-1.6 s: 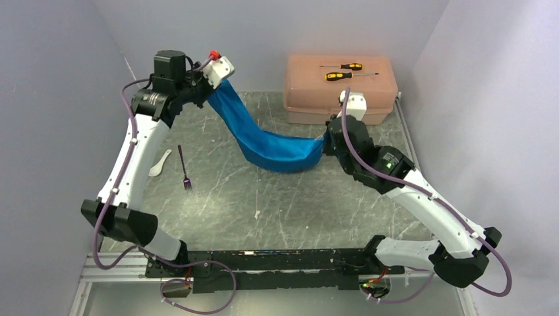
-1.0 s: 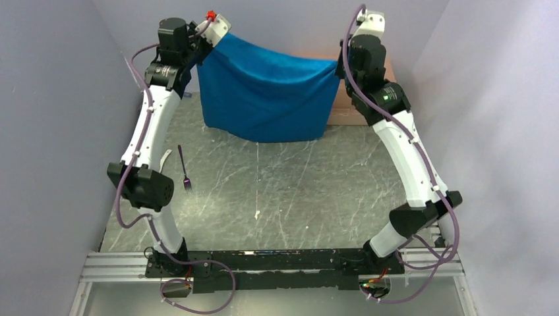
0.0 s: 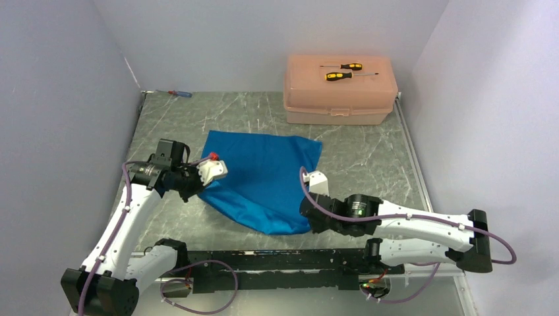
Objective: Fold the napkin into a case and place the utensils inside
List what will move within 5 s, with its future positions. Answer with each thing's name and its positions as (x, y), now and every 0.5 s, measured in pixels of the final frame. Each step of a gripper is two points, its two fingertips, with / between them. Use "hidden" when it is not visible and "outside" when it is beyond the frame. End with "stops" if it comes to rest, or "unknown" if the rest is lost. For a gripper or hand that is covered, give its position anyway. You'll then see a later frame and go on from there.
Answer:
blue cloth napkin: (262, 179) (258, 173) (254, 168) (254, 164) stops
left gripper: (197, 192)/(200, 189) (195, 177)/(198, 175) (193, 163)/(195, 160) (195, 150)/(197, 148) (202, 150)/(210, 141) (206, 163)/(222, 144) (202, 189)/(219, 174) (199, 186)/(213, 176) (199, 185)/(211, 176) (198, 181)/(206, 175) (196, 177)/(203, 171)
right gripper: (307, 223)/(310, 226) (311, 200)/(314, 203) (315, 177)/(317, 180) (313, 157)/(316, 160) (310, 143)/(320, 146) (295, 150)/(317, 159) (275, 192)/(294, 208) (284, 178)/(297, 195) (301, 175)/(311, 193) (307, 186)/(318, 194) (307, 190)/(322, 191)

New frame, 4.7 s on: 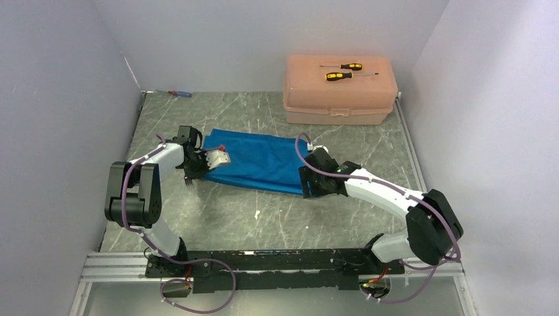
left gripper: (197, 178)/(202, 175) (195, 175)/(204, 167) (192, 173)/(205, 160) (190, 168)/(207, 151) (192, 170)/(208, 152) (193, 161)/(209, 143) (197, 150)/(212, 132) (203, 146)/(217, 132) (206, 142)/(221, 128) (206, 143)/(221, 128) (200, 152)/(217, 135)
right gripper: (305, 196)/(319, 196) (309, 184)/(324, 186) (314, 172)/(330, 176) (317, 163)/(334, 169) (318, 167)/(329, 170) (321, 161)/(333, 164) (314, 156)/(329, 160) (314, 159)/(322, 161) (318, 162)/(324, 164) (320, 163)/(326, 165) (314, 167)/(326, 170)

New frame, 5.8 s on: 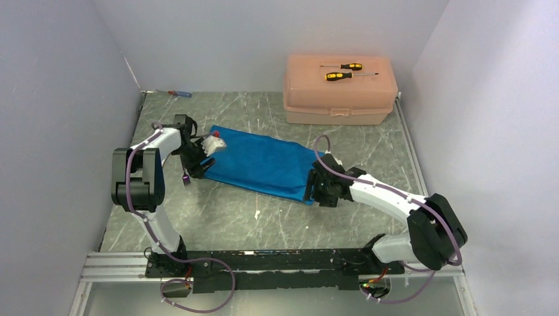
blue cloth napkin: (259, 163) (259, 163) (263, 163) (269, 162) (274, 165) (278, 166) (276, 165) (276, 165) (276, 165) (275, 164) (270, 164)
left gripper: (197, 177)/(214, 161) (197, 177)/(214, 161) (200, 177)/(217, 162) (204, 179)/(222, 164) (212, 172)/(228, 154) (215, 182)/(233, 164) (213, 178)/(229, 159) (215, 178)/(232, 159) (216, 180)/(233, 163) (212, 181)/(229, 163) (208, 182)/(224, 164)
right gripper: (306, 200)/(322, 206) (303, 199)/(319, 206) (310, 194)/(322, 201) (325, 190)/(330, 192) (331, 191)/(336, 194) (334, 192)/(339, 195) (334, 192)/(339, 194) (334, 191)/(339, 194) (334, 191)/(339, 194) (332, 189)/(337, 191) (323, 179)/(328, 181)

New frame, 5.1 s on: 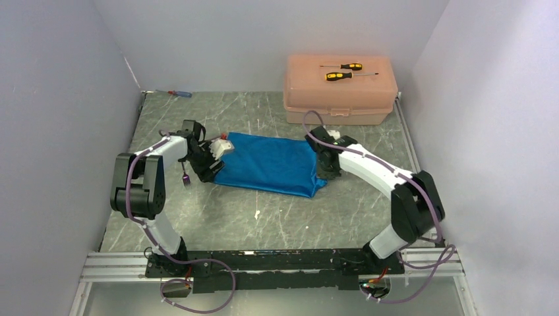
blue cloth napkin: (269, 164) (262, 163) (255, 162) stops
left gripper: (207, 182)/(223, 164) (199, 182)/(213, 161) (190, 181)/(204, 158) (189, 180)/(202, 156) (193, 177)/(205, 152) (207, 169)/(217, 144) (219, 173)/(232, 151) (219, 172)/(229, 152) (217, 171)/(226, 151) stops
right gripper: (321, 176)/(326, 178) (280, 170)/(285, 171) (239, 165)/(243, 165) (223, 166)/(232, 165) (231, 168)/(251, 164) (270, 164)/(287, 163) (272, 181)/(286, 180) (259, 181)/(266, 190) stops

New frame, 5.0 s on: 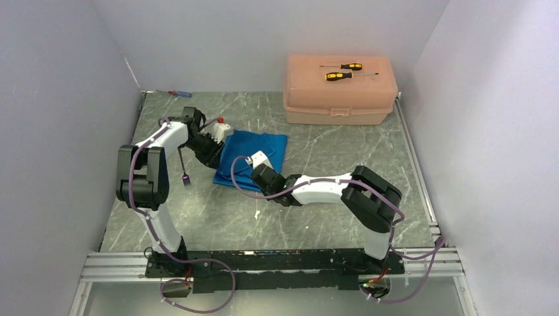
left gripper: (215, 168)/(222, 150) (215, 170)/(221, 151) (215, 172)/(221, 151) (211, 172)/(218, 147) (205, 165)/(214, 138) (199, 157)/(209, 131) (195, 156)/(206, 130) (208, 169)/(219, 145) (215, 177)/(228, 155) (215, 178)/(226, 157) (211, 178)/(222, 157)
right gripper: (258, 182)/(264, 191) (253, 185)/(259, 193) (249, 188)/(254, 195) (261, 169)/(272, 172) (269, 161)/(283, 160) (271, 161)/(283, 161) (272, 160)/(281, 160) (272, 160)/(277, 161) (265, 172)/(270, 174) (266, 182)/(271, 184) (270, 191)/(274, 193)

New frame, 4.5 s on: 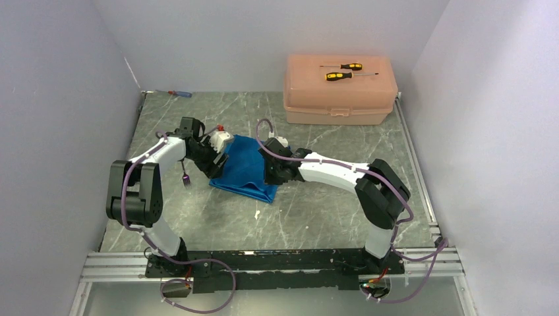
left gripper: (215, 178)/(226, 157) (211, 178)/(221, 157) (206, 173)/(216, 151) (209, 173)/(219, 151) (213, 177)/(221, 156) (212, 178)/(219, 159) (207, 175)/(213, 154) (211, 179)/(220, 157) (215, 180)/(224, 164) (213, 177)/(219, 168) (213, 176)/(219, 168)
right gripper: (266, 182)/(271, 184) (270, 192)/(275, 193) (271, 191)/(280, 191) (279, 169)/(289, 170) (286, 155)/(292, 156) (286, 153)/(291, 154) (279, 154)/(287, 156) (273, 154)/(284, 158) (279, 164)/(290, 168) (285, 179)/(297, 182) (284, 182)/(295, 186)

